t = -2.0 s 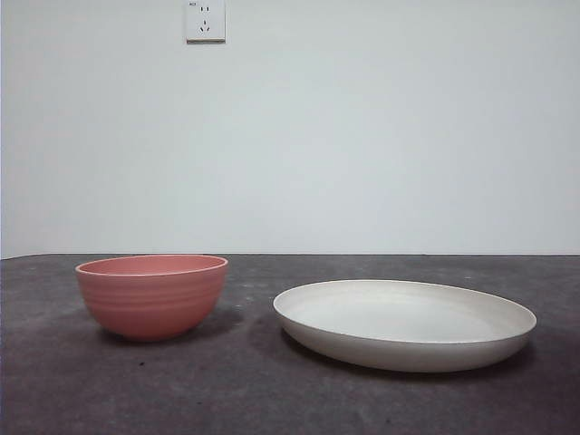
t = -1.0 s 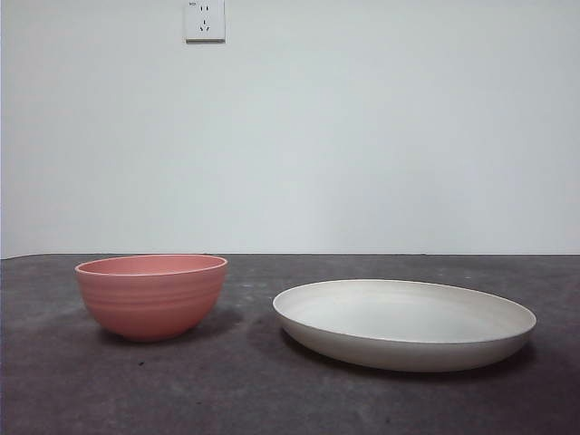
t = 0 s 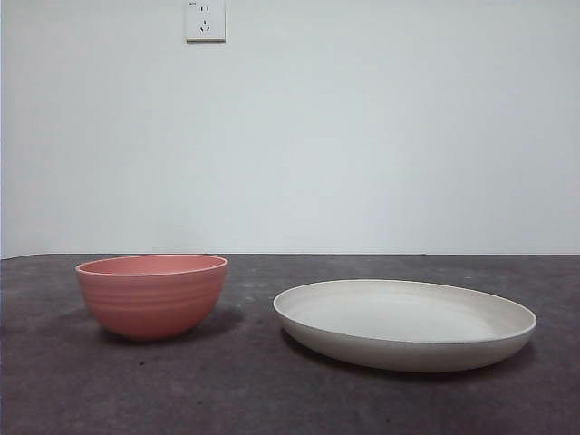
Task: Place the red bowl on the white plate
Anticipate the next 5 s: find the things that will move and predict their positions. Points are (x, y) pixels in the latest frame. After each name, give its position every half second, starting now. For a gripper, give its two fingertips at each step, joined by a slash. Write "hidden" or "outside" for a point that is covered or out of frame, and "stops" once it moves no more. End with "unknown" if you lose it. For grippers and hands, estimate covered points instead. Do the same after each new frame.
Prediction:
red bowl: (151, 297) (151, 297) (151, 297) (151, 297) (151, 297) (151, 297) (151, 297) (151, 297) (148, 297) (152, 268) (265, 229)
left gripper: outside outside outside (0, 80)/(28, 9) (0, 104)/(14, 38) (13, 136)/(96, 77) (47, 236)/(131, 193) (56, 299)/(136, 267) (79, 297)/(101, 288) (87, 259)/(97, 254) (204, 222)/(213, 218)
right gripper: outside outside outside (542, 9)/(578, 95) (554, 29)/(578, 114) stops

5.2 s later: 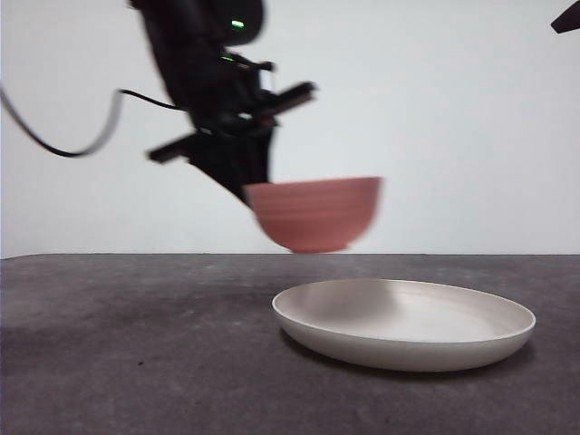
red bowl: (314, 215) (404, 275) (395, 288) (397, 296) stops
left gripper: (254, 209)/(263, 206) (336, 266)/(347, 263) (329, 275)/(340, 272) (312, 275)/(354, 270) (270, 216)/(358, 201) outside outside outside outside outside outside
right gripper: (554, 29)/(578, 114) (554, 29)/(578, 114) (554, 29)/(578, 114) (554, 29)/(578, 114) (554, 29)/(578, 114) (554, 29)/(578, 114) (554, 29)/(578, 114) (554, 29)/(578, 114) (554, 31)/(578, 116) (542, 44)/(578, 127) (490, 108)/(568, 179)

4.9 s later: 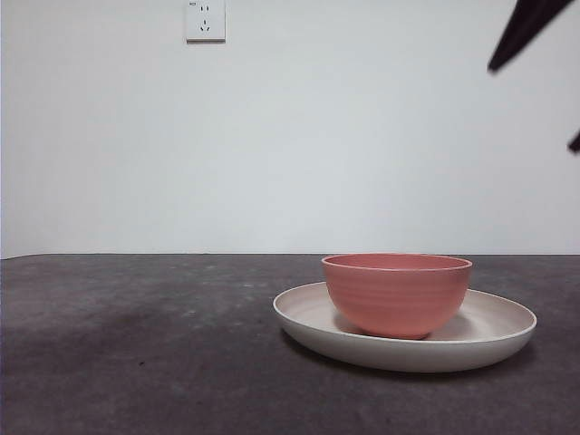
red bowl: (397, 296) (397, 296) (397, 296) (397, 296) (399, 295) (346, 236) (277, 279) (252, 296) stops
white plate: (404, 325) (404, 325) (404, 325) (404, 325) (406, 324) (352, 261) (279, 307) (252, 325) stops
right gripper: (491, 71)/(571, 149) (487, 201)/(561, 254) (484, 264)/(536, 298) (481, 293)/(518, 306) (495, 323)/(505, 326) (437, 255)/(446, 257) (376, 298)/(386, 300) (356, 294)/(374, 301) (383, 188)/(437, 218) (479, 63)/(538, 120) (578, 43)/(578, 113)

